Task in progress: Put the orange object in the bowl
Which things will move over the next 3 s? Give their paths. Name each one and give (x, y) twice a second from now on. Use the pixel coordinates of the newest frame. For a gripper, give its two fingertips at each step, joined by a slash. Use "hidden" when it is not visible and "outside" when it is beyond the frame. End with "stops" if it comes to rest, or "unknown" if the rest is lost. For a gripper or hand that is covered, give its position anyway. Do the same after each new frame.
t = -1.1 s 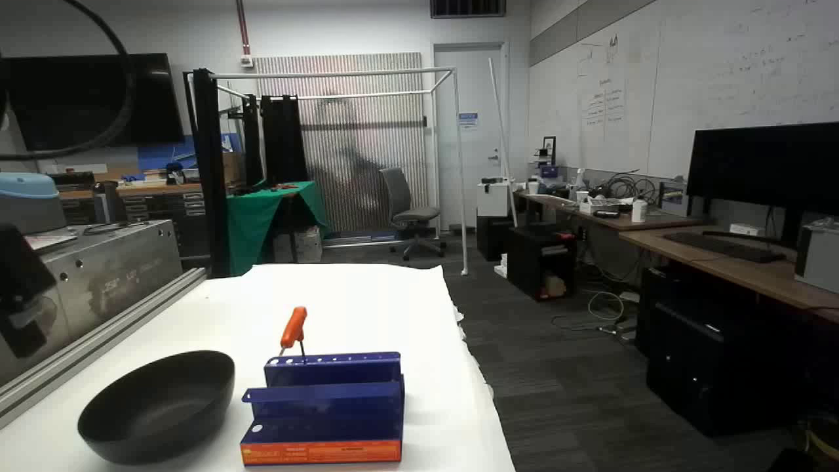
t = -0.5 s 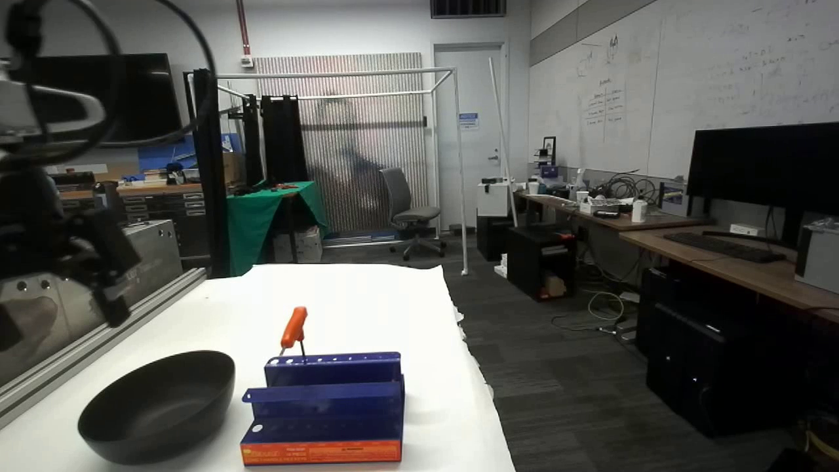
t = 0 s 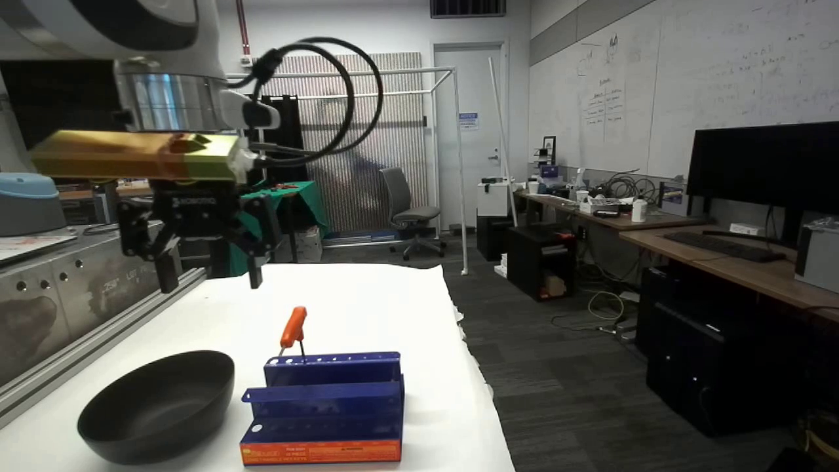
orange T-handle hex key: (296, 334) (296, 334) (296, 334) (298, 327) (255, 305) (171, 274) (151, 339)
gripper: (252, 286)/(172, 291) (296, 307)/(228, 306) (328, 326)/(274, 324) (314, 339)/(296, 338) (297, 285)/(284, 284) (182, 258)/(168, 253) (160, 355)/(146, 350)

